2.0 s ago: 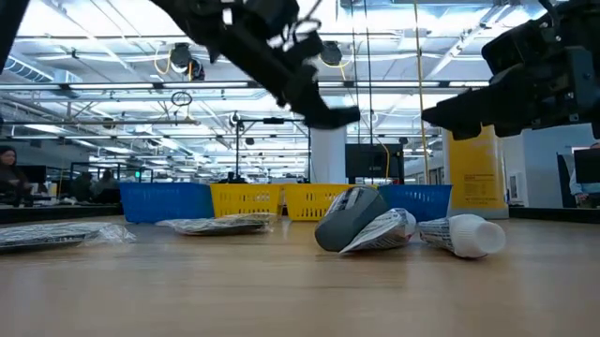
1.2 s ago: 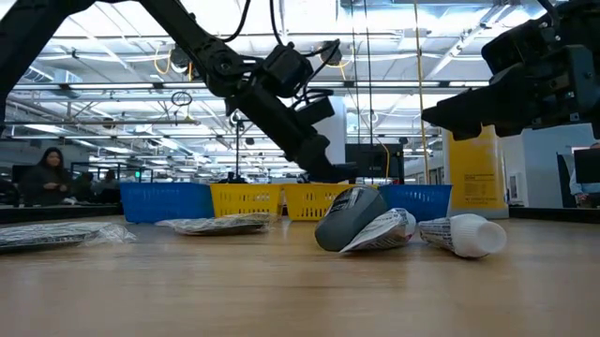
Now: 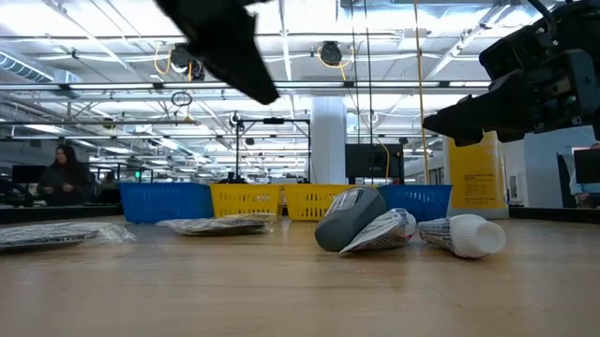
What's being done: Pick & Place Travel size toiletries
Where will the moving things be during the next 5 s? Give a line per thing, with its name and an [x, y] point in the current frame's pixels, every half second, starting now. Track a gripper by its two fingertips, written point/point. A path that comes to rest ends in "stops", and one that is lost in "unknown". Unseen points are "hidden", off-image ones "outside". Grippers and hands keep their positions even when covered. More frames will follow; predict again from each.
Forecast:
dark gray toiletry bottle: [351, 218] [351, 218] [352, 219] [346, 219] [324, 182] [286, 142] [261, 150] [247, 181] hidden hidden hidden
robot's left gripper: [273, 103]/[278, 101] [249, 149]/[254, 139] [314, 193]/[341, 177] [351, 224]/[394, 215] [333, 222]/[355, 218] [273, 125]/[294, 120] [250, 154]/[270, 154] [237, 174]/[256, 174] [236, 180]/[260, 179] [251, 139]/[276, 134] [226, 135]/[225, 130]

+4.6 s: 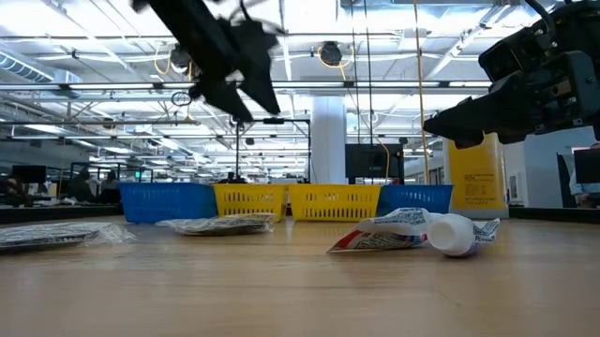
plastic-wrapped round mirror: [219, 225] [224, 223] [228, 222] [272, 201] [376, 153] [378, 142] [382, 152] [387, 139] [392, 173] [400, 166] [407, 160]
robot's left gripper: [255, 123]/[278, 116] [225, 155]/[219, 162] [257, 220]/[269, 231] [320, 196]/[320, 197] [393, 108]/[393, 107] [399, 95]/[399, 95] [396, 105]/[396, 105] [400, 93]/[401, 92] [350, 104]/[354, 97] [296, 129]/[301, 126] [293, 127]/[299, 123]
robot's right gripper: [447, 131]/[434, 138] [446, 127]/[433, 134] [446, 126]/[432, 134] [443, 122]/[428, 130] [426, 136]/[406, 137] [414, 115]/[394, 113] [414, 139]/[393, 136] [421, 118]/[389, 116] [391, 129]/[391, 129] [417, 92]/[417, 92] [414, 122]/[414, 122]

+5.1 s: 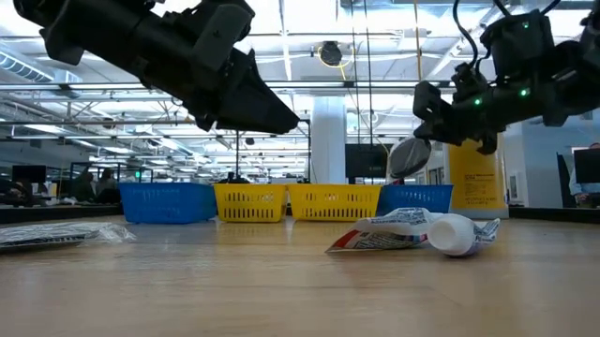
red and white toothpaste tube: [390, 230] [390, 230] [390, 230] [390, 230] [390, 230] [390, 230] [388, 229] [384, 226] [379, 223] [297, 188] [163, 133]
plastic-wrapped round mirror: [409, 158] [413, 169] [418, 180] [422, 189] hidden hidden hidden hidden hidden hidden hidden
robot's left gripper: [293, 126]/[299, 122] [294, 125]/[299, 120] [294, 124]/[299, 119] [294, 124]/[300, 120] [294, 125]/[300, 120] [293, 122]/[298, 117] [314, 131]/[308, 121] [379, 202]/[390, 185] [386, 247]/[396, 241] [314, 172]/[315, 171] [166, 140]/[169, 140]
robot's right gripper: [417, 127]/[417, 127] [408, 140]/[413, 143] [413, 141]/[423, 144] [414, 160]/[414, 160] [409, 182]/[409, 182] [398, 135]/[398, 135] [435, 139]/[435, 139] stops

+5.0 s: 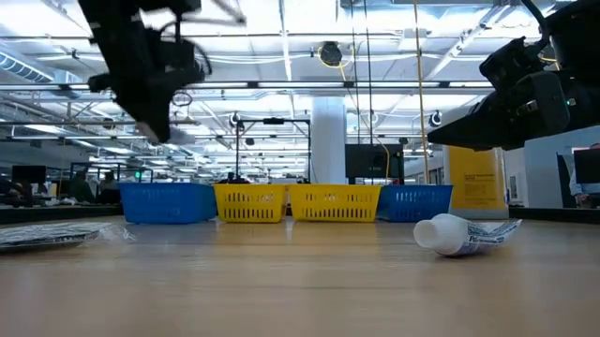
white-capped toothpaste tube: [464, 235] [464, 235] [464, 235] [464, 235] [458, 234] [452, 232] [426, 209] [339, 118] [333, 106] [320, 113] [252, 136]
robot's left gripper: [166, 140]/[169, 140] [168, 185]/[174, 186] [177, 172]/[192, 171] [197, 118]/[203, 108] [271, 137]/[280, 136] [308, 213]/[319, 214] [311, 209]/[322, 209] [304, 72]/[319, 58] [326, 114]/[340, 95] [336, 108]/[345, 96] [278, 102]/[283, 98]
robot's right gripper: [436, 144]/[436, 144] [436, 143]/[436, 143] [436, 143]/[436, 143] [437, 145]/[437, 146] [435, 141]/[431, 143] [499, 208]/[438, 213] [454, 228]/[437, 226] [352, 131]/[351, 131] [348, 121]/[348, 121] [349, 125]/[348, 125] [354, 138]/[352, 137]

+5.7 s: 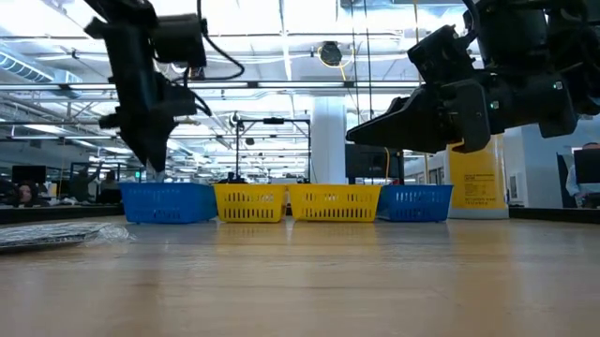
plastic-wrapped round mirror: [49, 236] [49, 236] [49, 236] [49, 236] [45, 227] [41, 219] [200, 138] [299, 136] [314, 144] [351, 79] [360, 75]
robot's left gripper: [153, 172]/[158, 172] [155, 178]/[164, 175] [176, 149]/[192, 140] [99, 138]/[74, 118] [141, 232]/[118, 241] [66, 248]/[65, 248] [254, 96]/[254, 96] [326, 154]/[326, 154] [370, 58]/[370, 58] outside outside
robot's right gripper: [354, 138]/[352, 138] [354, 138]/[352, 138] [355, 141]/[352, 140] [378, 142]/[372, 136] [399, 119]/[396, 117] [400, 121]/[397, 120] [400, 120]/[397, 119] [402, 129]/[399, 126] [415, 126]/[403, 127] [402, 111]/[362, 131] [399, 62]/[347, 94]

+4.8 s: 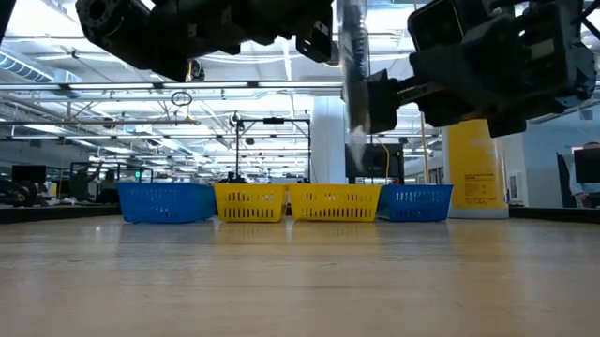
plastic-wrapped round mirror: [354, 75] [371, 65] [392, 39] [389, 67] [408, 126] [405, 145] [402, 164] [402, 182] [413, 190] [415, 196] hidden
robot's left gripper: outside outside outside outside [318, 51]/[311, 22] [284, 138]/[292, 133] [290, 169]/[298, 166] stops
robot's right gripper: [398, 74]/[344, 102] [423, 49]/[363, 84] [404, 22]/[357, 56] [383, 42]/[366, 55] [398, 102]/[397, 104] [399, 103]/[399, 103] [394, 143]/[394, 143] [391, 167]/[391, 167] [394, 146]/[399, 146] [414, 171]/[414, 171] [407, 170]/[407, 170]

